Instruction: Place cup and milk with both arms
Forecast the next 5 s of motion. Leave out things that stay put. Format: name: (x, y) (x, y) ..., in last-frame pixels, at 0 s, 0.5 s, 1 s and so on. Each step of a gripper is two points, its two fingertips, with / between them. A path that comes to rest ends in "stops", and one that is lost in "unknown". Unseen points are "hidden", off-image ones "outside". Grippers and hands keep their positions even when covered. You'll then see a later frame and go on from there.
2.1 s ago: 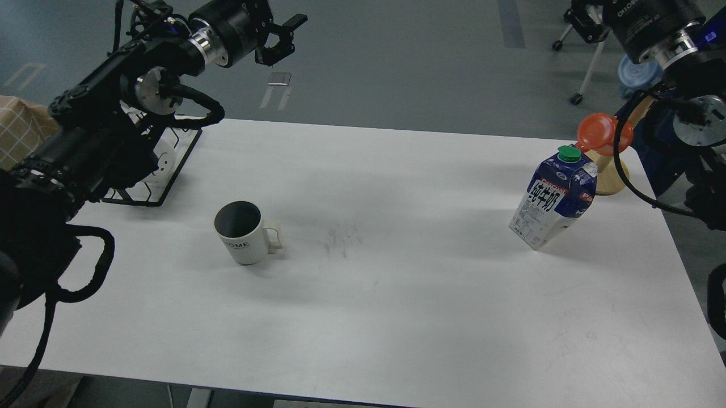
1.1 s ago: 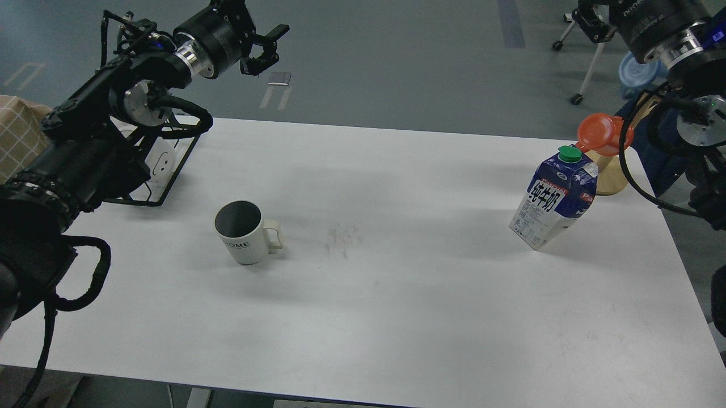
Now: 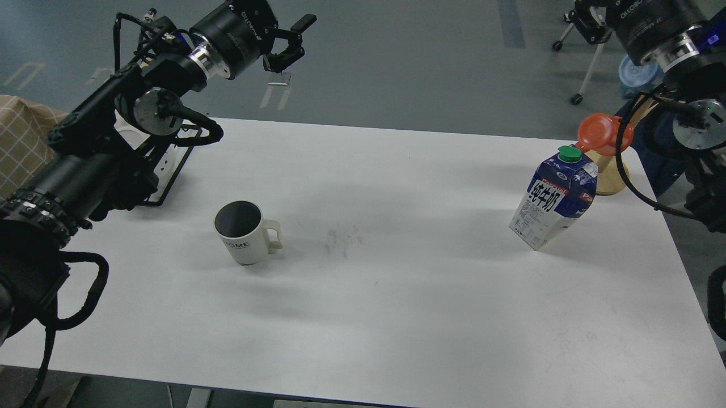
robot's left gripper: outside/(309, 16) outside outside/(298, 9) outside/(294, 22) (273, 29)/(262, 70) (258, 149)/(220, 142) (231, 190)/(192, 183) (233, 209)/(194, 202) (233, 213)/(196, 206) (233, 216)/(203, 212) (221, 222)/(221, 222)

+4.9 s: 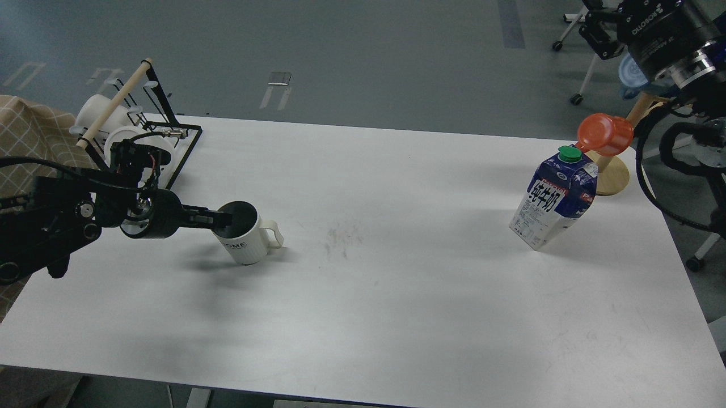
white mug with dark interior: (244, 232) (252, 200) (375, 172) (399, 205) (401, 222) (397, 236) stops
robot's left gripper: (220, 220)/(220, 220) (231, 189)/(231, 189) (347, 153)/(347, 153) (390, 192)/(390, 192) (391, 205)/(391, 205) (386, 219)/(383, 215) (388, 229)/(362, 199) (394, 81)/(350, 72) outside outside/(307, 23) outside/(319, 30)
robot's right gripper: outside outside outside outside outside outside outside outside outside (662, 103)/(709, 82) (627, 189)/(672, 161)

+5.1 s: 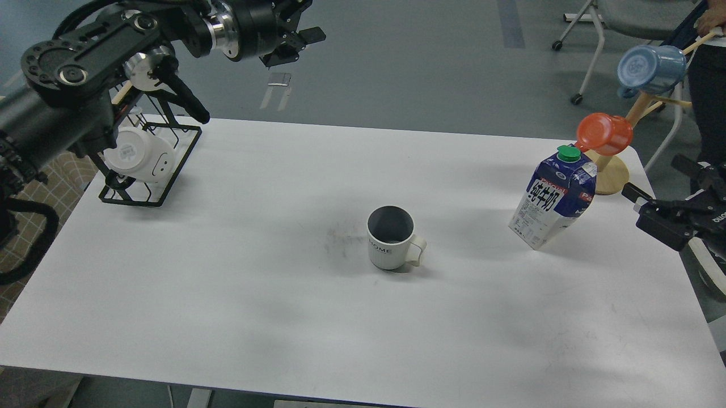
blue and white milk carton: (554, 198) (554, 198) (554, 198) (554, 196) (510, 182) (466, 168) (448, 173) (444, 191) (444, 199) (451, 205) (459, 211)
robot's left gripper: outside/(319, 31) outside/(316, 36) outside/(312, 35) outside/(310, 39) outside/(312, 40) outside/(308, 44) (325, 1)/(308, 47) outside/(308, 47) (324, 4)/(307, 51) stops
robot's right gripper: (624, 191)/(669, 165) (581, 198)/(617, 179) (565, 201)/(593, 187) (569, 188)/(569, 188) (522, 163)/(522, 163) (476, 160)/(476, 160) (458, 174)/(458, 174) (457, 190)/(457, 190) (452, 197)/(464, 188) (452, 206)/(471, 190) (483, 214)/(507, 193)

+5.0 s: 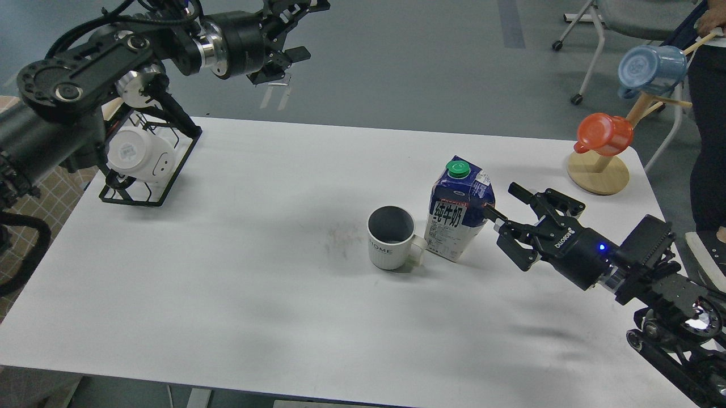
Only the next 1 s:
robot's left gripper: (322, 4)/(305, 51) outside/(300, 37) outside
robot's right gripper: (484, 214)/(508, 192) (567, 120)/(599, 105) outside

